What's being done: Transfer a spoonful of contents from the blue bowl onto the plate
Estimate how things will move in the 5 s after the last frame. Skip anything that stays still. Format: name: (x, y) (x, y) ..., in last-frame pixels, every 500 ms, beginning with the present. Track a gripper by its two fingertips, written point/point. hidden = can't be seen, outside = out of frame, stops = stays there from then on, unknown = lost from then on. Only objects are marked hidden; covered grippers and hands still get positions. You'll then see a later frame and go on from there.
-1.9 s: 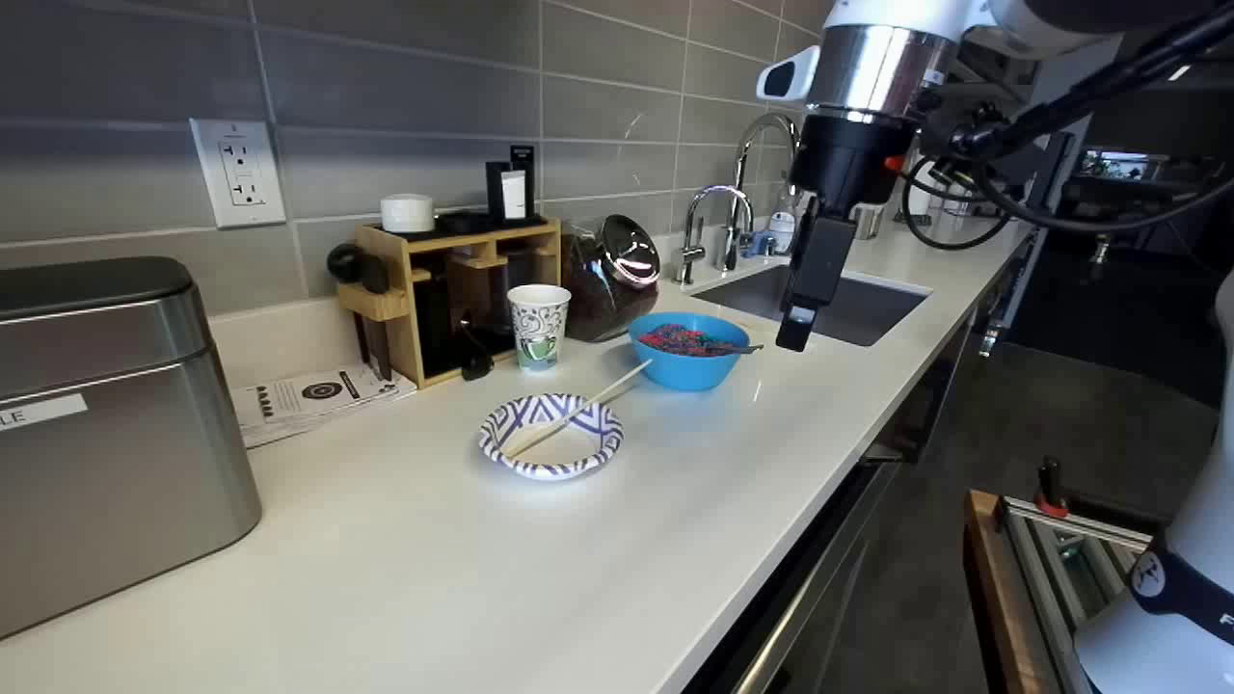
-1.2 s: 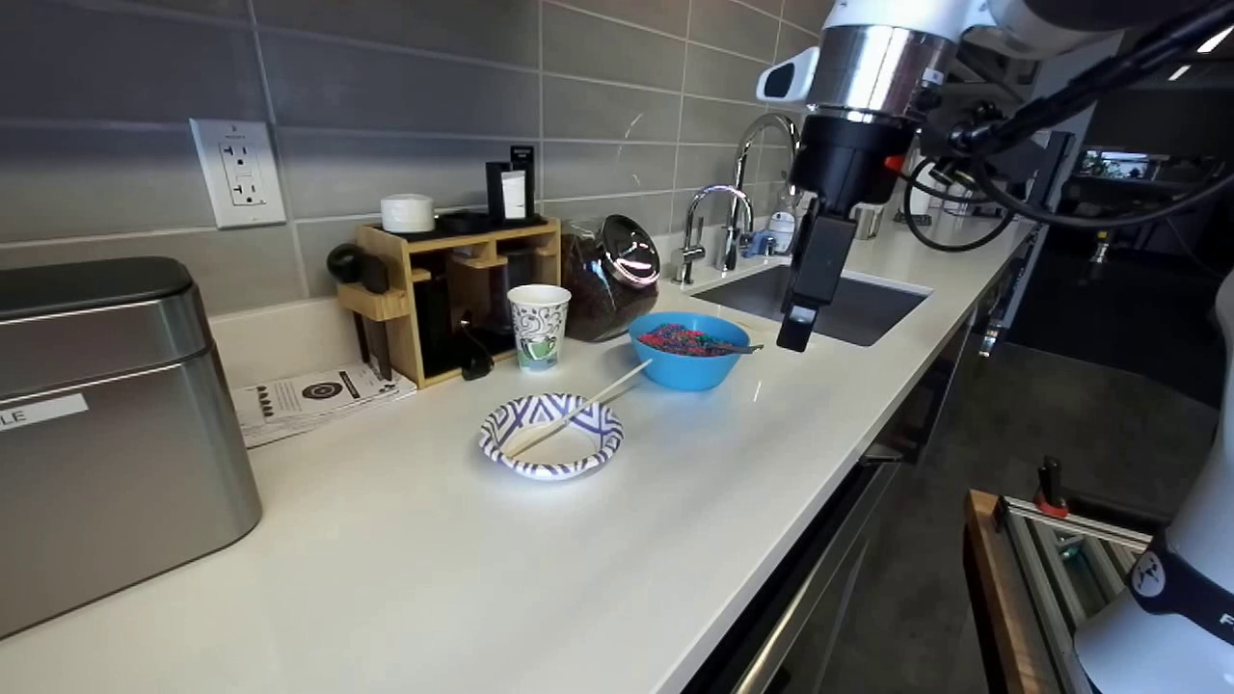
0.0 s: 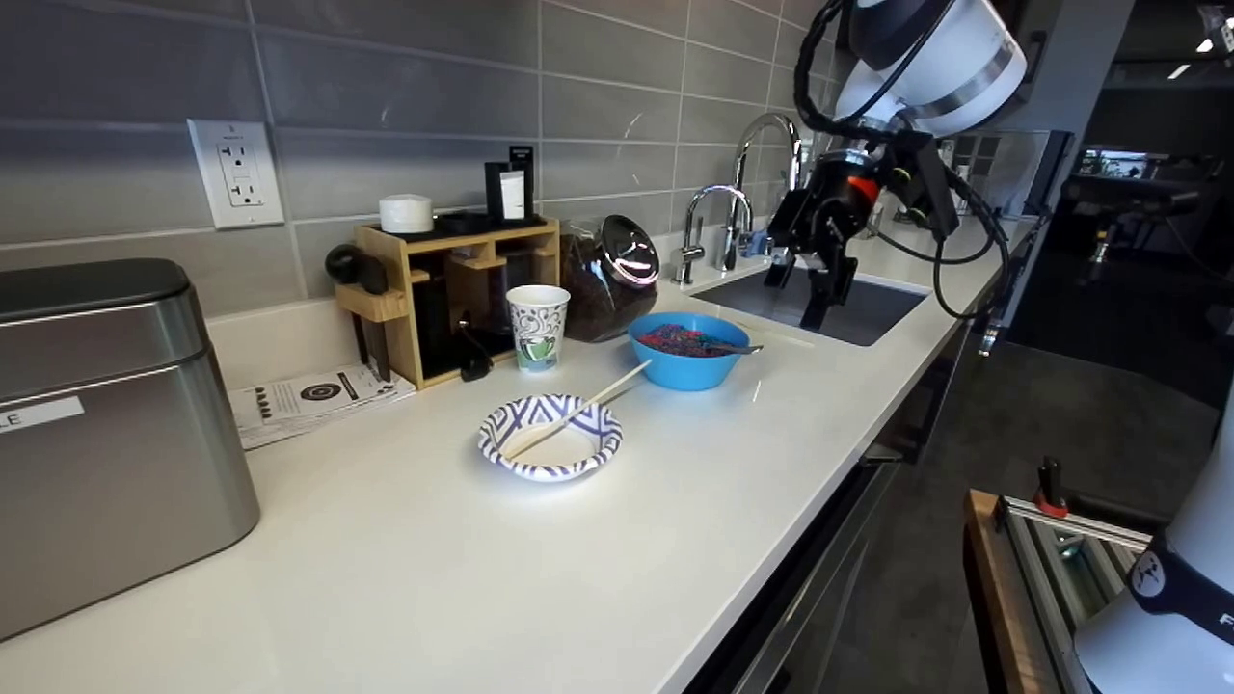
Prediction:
metal spoon: (708, 347) (708, 347) (708, 347) (708, 347) (708, 347) (708, 347) (707, 347) (705, 346) (707, 340) (717, 332) (734, 323)
spoonful of colorful candies: (681, 343) (681, 343) (681, 343) (681, 343) (681, 343) (681, 343) (681, 343) (680, 343) (682, 341) (691, 334) (705, 328)
gripper: (805, 327)/(774, 289) (802, 327)/(770, 289) (795, 328)/(758, 281) (793, 359)/(754, 312) (760, 372)/(736, 341) (745, 360)/(743, 357) (748, 354)/(746, 352) (747, 350)/(747, 350) (758, 344)/(757, 343) (769, 327)/(769, 327) (787, 322)/(787, 322)

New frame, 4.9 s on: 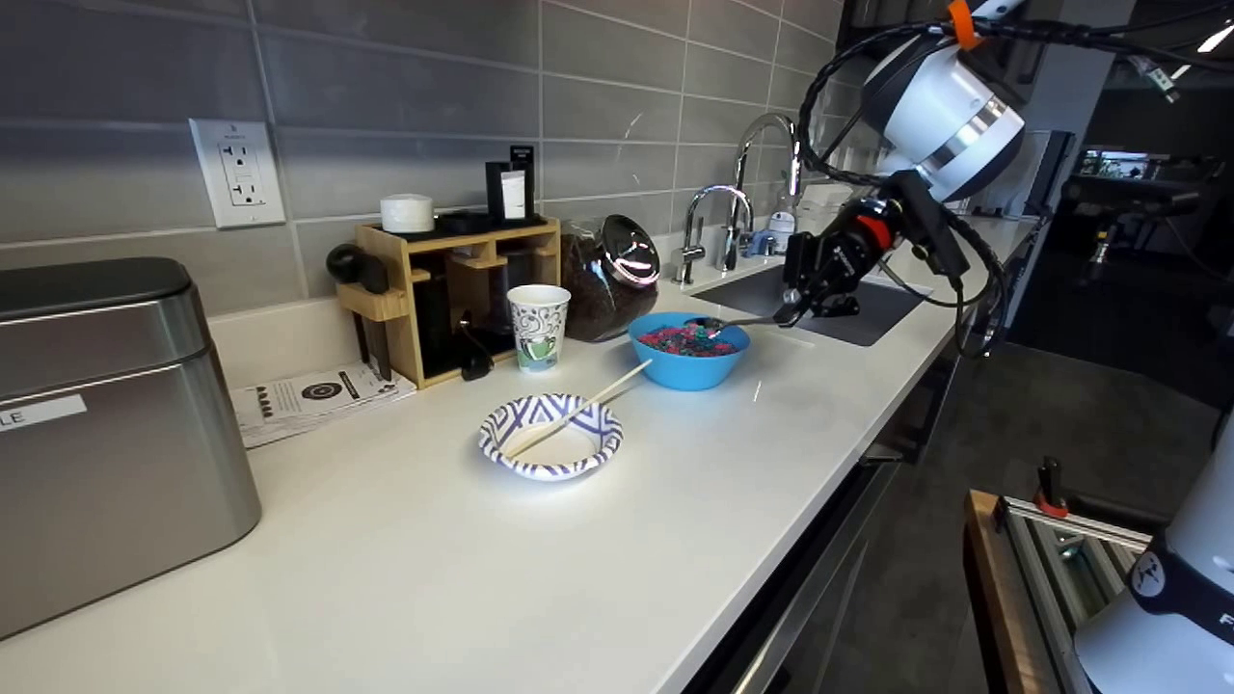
metal spoon: (729, 326) (747, 317) (760, 309) (755, 305) (719, 319) (680, 337) (633, 370) (585, 409) (577, 410) (585, 403) (601, 400)
spoonful of colorful candies: (702, 330) (714, 323) (723, 317) (715, 313) (674, 327) (630, 345) (588, 377) (549, 415) (542, 417) (544, 424) (551, 453)
gripper: (781, 324)/(781, 323) (805, 308)/(805, 307) (824, 298)/(823, 297) (829, 292)/(829, 291) (810, 298)/(810, 297) (778, 312)/(778, 311) (716, 373)/(715, 373) (668, 423)/(668, 422) (653, 433)/(652, 433) (659, 436)/(658, 436) (678, 441)/(678, 441)

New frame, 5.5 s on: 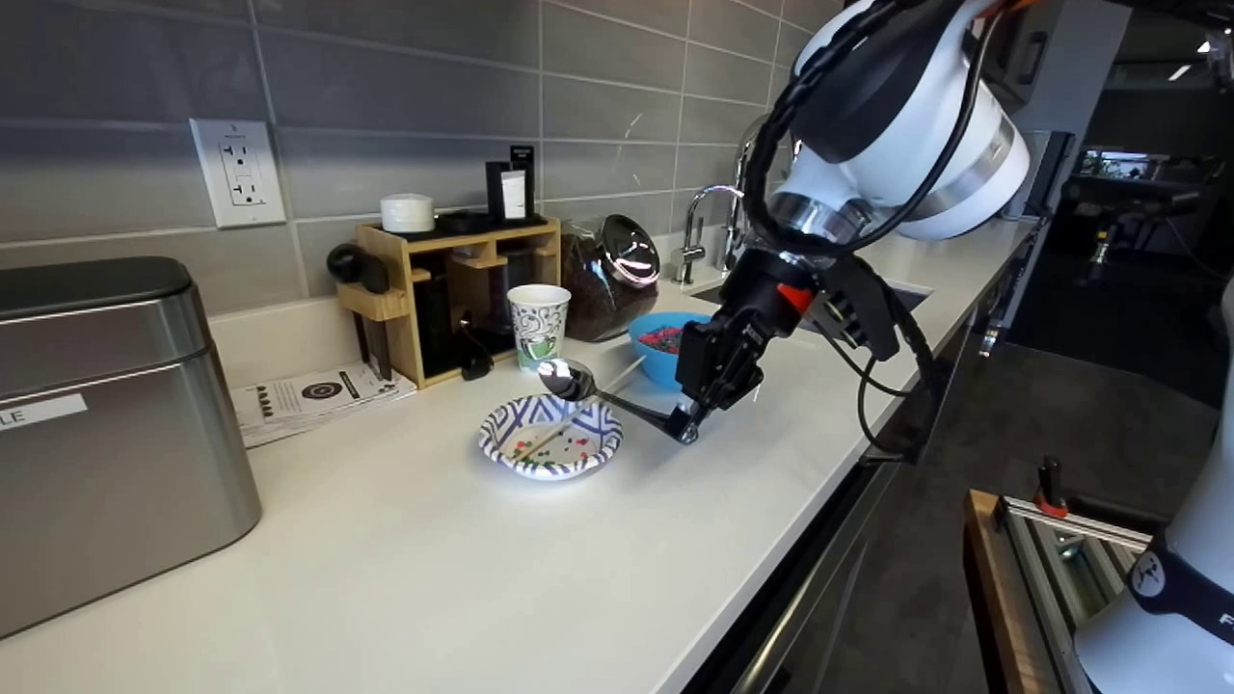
metal spoon: (598, 393) (632, 327) (670, 277) (697, 278) (709, 293) (709, 310) (704, 324) (697, 330) stops
gripper: (675, 436)/(675, 435) (698, 359)/(698, 359) (728, 273)/(727, 272) (734, 265)/(734, 265) (738, 270)/(738, 270) (730, 288)/(730, 288) (719, 305)/(719, 305) (709, 310)/(708, 309) (711, 317)/(711, 316) (714, 321)/(713, 321) (728, 345)/(705, 314)

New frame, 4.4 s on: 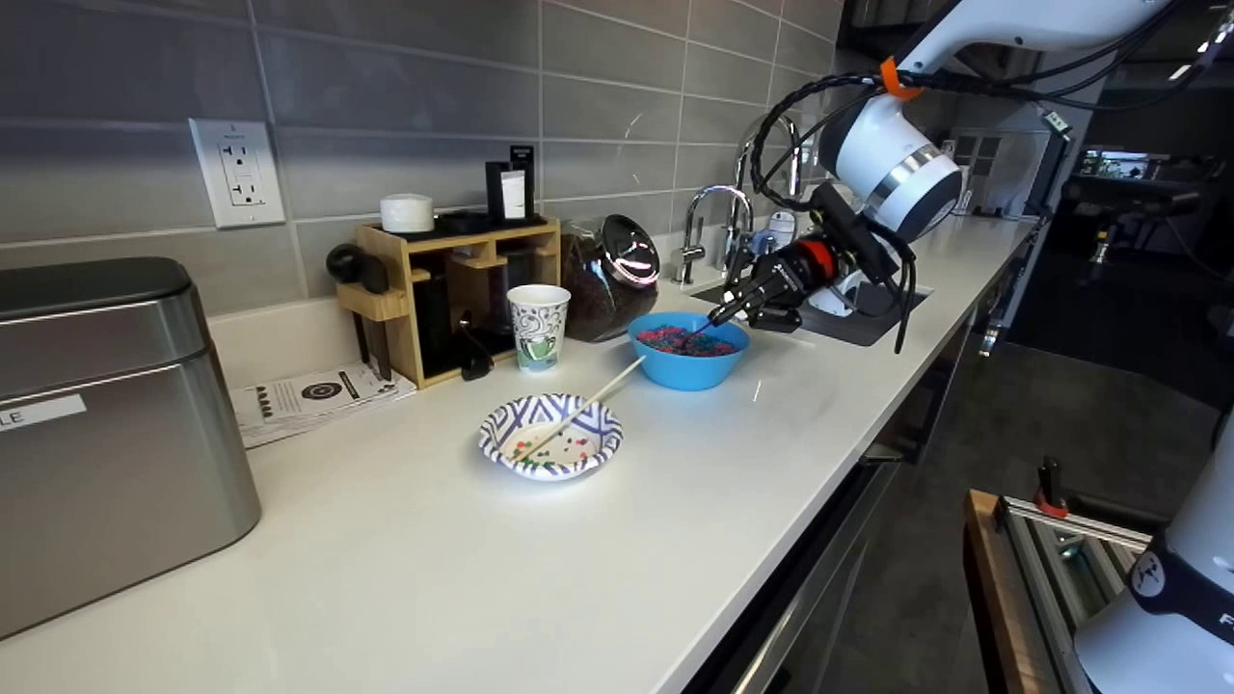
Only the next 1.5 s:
gripper: (714, 321)/(713, 321) (724, 342)/(706, 317) (768, 341)/(723, 289) (818, 287)/(773, 240)

